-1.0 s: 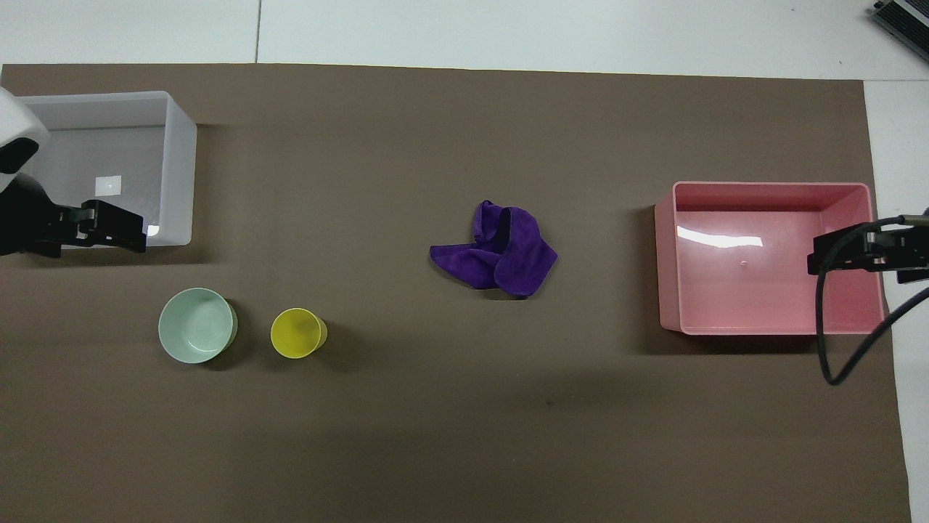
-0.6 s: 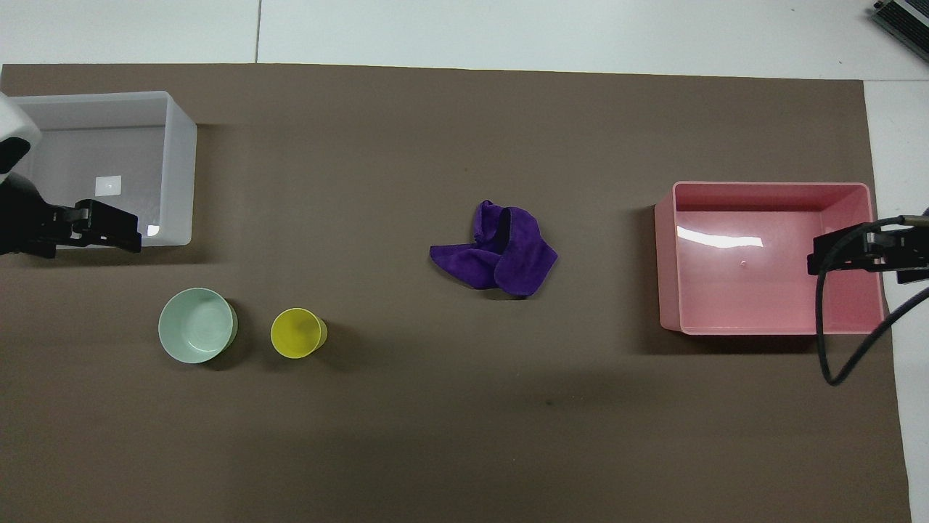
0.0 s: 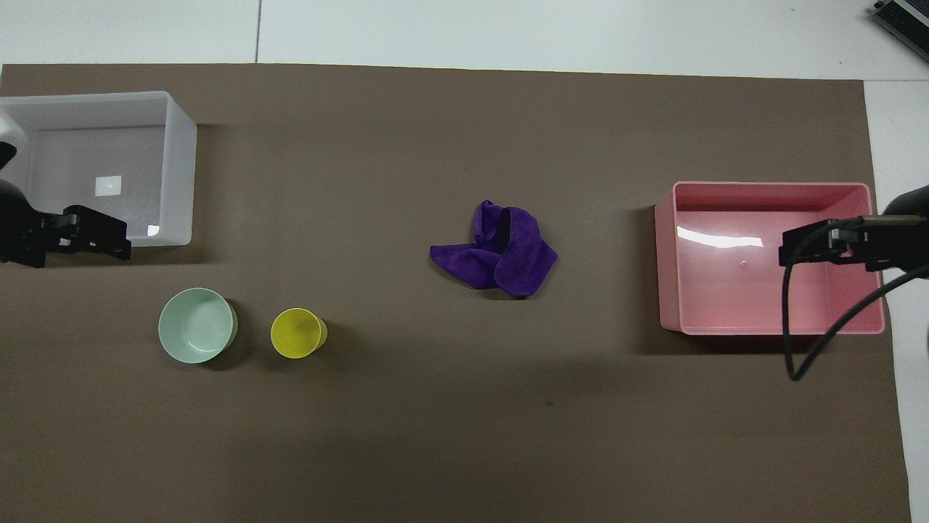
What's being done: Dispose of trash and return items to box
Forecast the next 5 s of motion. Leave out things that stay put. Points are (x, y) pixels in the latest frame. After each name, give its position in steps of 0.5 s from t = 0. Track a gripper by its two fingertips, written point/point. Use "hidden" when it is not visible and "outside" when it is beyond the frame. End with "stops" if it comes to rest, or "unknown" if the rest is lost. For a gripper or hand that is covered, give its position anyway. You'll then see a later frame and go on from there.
pale green bowl: (197, 325) (197, 325) (197, 325) (197, 325) (180, 312) (113, 266) (59, 214) (77, 185) (99, 180) stops
purple cloth: (498, 253) (498, 253) (498, 253) (498, 253) (498, 252) (522, 248) (626, 239) (749, 232) (783, 234) (739, 252) (731, 257)
robot's left gripper: (120, 246)/(38, 254) (137, 285)/(66, 297) (167, 306)/(111, 315) (179, 322)/(142, 331) (172, 324)/(170, 324) (85, 277)/(84, 277) (7, 186)/(5, 186) (50, 165)/(49, 166) (63, 189)/(61, 189) (53, 161)/(11, 168) (90, 203)/(26, 208)
robot's right gripper: (869, 262)/(788, 257) (724, 247)/(652, 245) (560, 236)/(503, 234) (530, 246)/(480, 244) (511, 254)/(495, 253) (532, 244)/(529, 244) (628, 236)/(625, 236) (787, 227)/(784, 227) (828, 236)/(825, 236) (765, 254)/(761, 254) (771, 252)/(728, 250)

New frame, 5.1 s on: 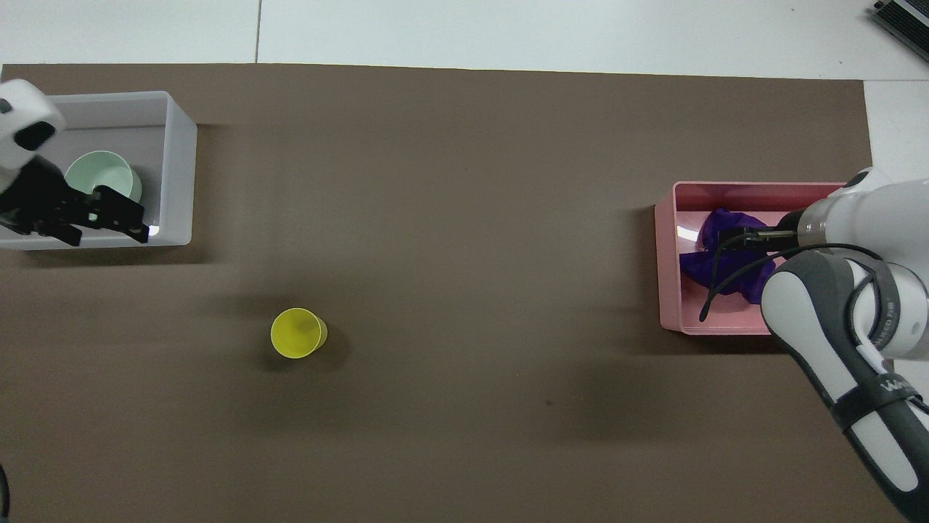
yellow cup: (298, 333) (298, 333) (295, 333) (277, 320) (182, 261) (73, 192) (75, 165) (86, 172) stops
robot's left gripper: (128, 226)/(64, 229) (262, 311)/(206, 310) (281, 328)/(237, 327) (271, 327)/(267, 327) (170, 264)/(168, 265) (26, 199)/(23, 200) (50, 173)/(47, 174) (61, 169)/(41, 181) (47, 134)/outside (120, 207)/(40, 218) (139, 230)/(60, 242)
robot's right gripper: (774, 245)/(721, 243) (784, 240)/(718, 236) (878, 250)/(796, 243) (916, 268)/(827, 263) (912, 276)/(827, 273) (909, 283)/(825, 280) stops

